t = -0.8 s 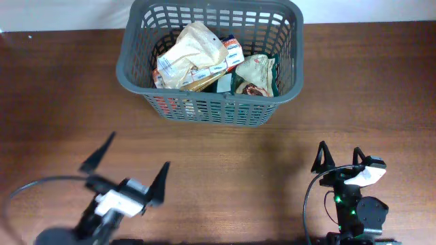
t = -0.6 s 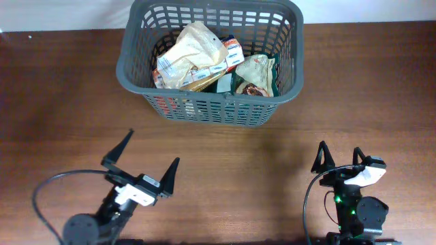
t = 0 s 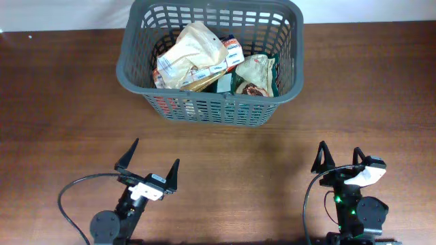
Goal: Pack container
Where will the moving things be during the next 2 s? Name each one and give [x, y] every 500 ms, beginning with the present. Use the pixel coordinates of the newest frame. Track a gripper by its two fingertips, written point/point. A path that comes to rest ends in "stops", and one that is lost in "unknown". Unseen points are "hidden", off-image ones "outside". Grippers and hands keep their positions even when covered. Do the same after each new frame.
robot's left gripper: [140, 141]/[175, 158] [133, 145]/[168, 159] stops

